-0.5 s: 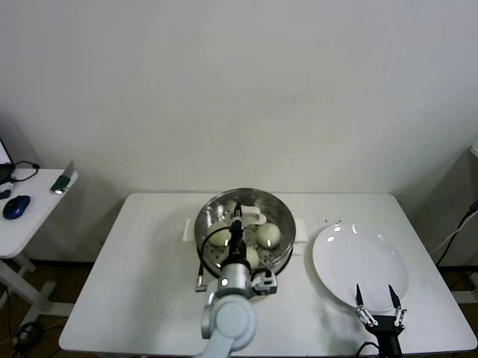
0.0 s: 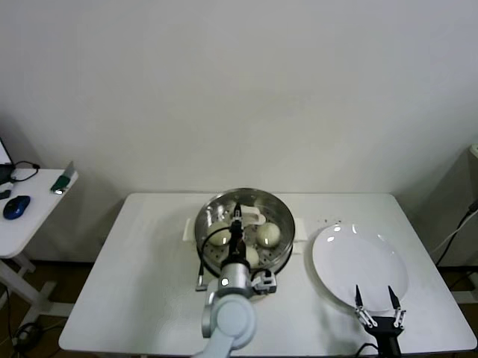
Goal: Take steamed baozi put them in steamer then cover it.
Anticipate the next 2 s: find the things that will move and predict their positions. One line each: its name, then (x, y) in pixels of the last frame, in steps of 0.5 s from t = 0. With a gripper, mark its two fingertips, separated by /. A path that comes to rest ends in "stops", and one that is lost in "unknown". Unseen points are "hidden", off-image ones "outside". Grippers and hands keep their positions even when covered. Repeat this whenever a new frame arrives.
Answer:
robot's left gripper: (240, 202)/(240, 204) (244, 198)/(247, 211) (225, 194)/(239, 218) (153, 209)/(185, 224) (136, 249)/(168, 254)
robot's right gripper: (386, 287)/(354, 286) (385, 286)/(353, 285) (387, 285)/(354, 283) (382, 279)/(350, 276) (380, 279)/(347, 276)

